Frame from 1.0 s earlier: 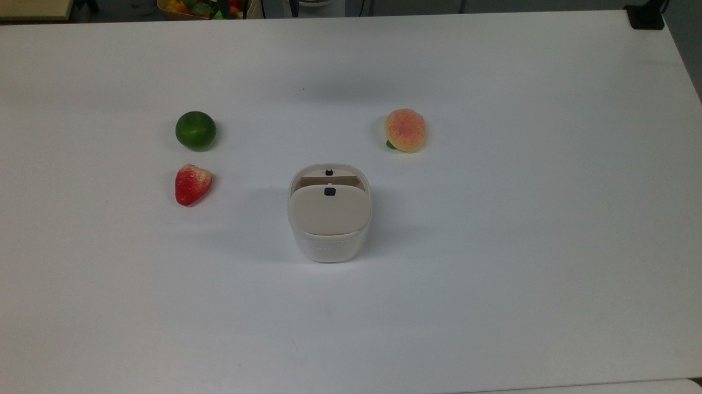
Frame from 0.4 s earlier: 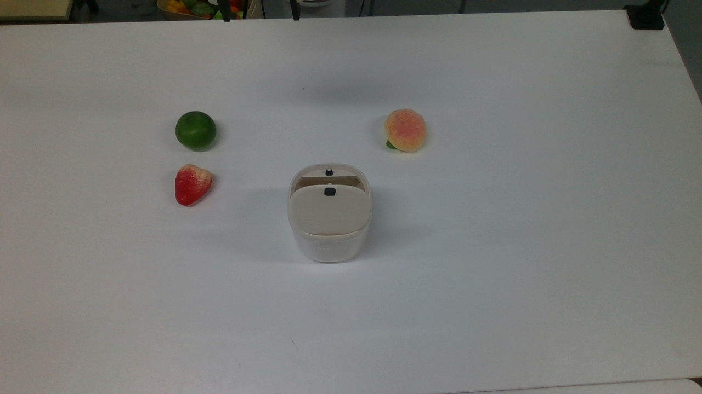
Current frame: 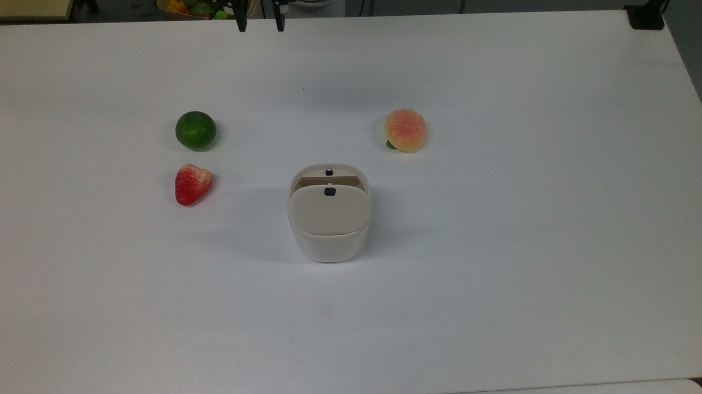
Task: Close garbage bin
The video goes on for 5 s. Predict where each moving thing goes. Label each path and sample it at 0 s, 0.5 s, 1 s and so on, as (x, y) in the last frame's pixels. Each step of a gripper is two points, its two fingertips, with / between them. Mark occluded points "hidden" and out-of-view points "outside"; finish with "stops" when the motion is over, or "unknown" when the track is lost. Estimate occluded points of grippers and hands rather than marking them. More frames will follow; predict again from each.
gripper: (245, 31)/(280, 30) (273, 43)/(273, 43) (274, 75)/(274, 75) (309, 122)/(309, 122) (320, 179)/(320, 179) (320, 203)/(320, 203) (323, 195)/(323, 195) (324, 182)/(325, 182) (339, 178)/(339, 178) stops

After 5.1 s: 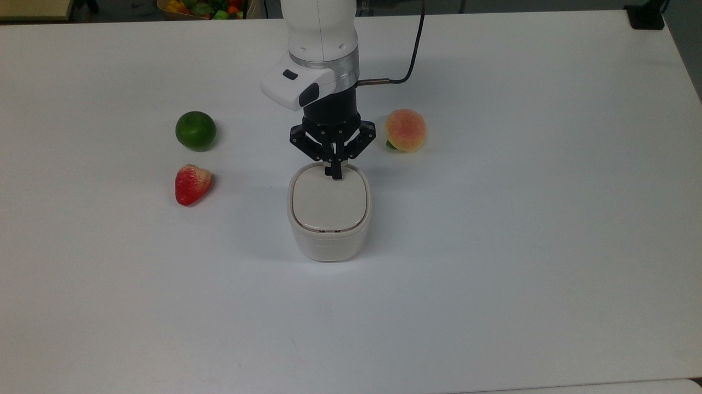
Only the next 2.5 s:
gripper: (338, 177)/(339, 177) (336, 157)/(336, 157) (330, 83)/(333, 82) (300, 15)/(335, 11) (259, 9)/(320, 8) (244, 11)/(307, 11)

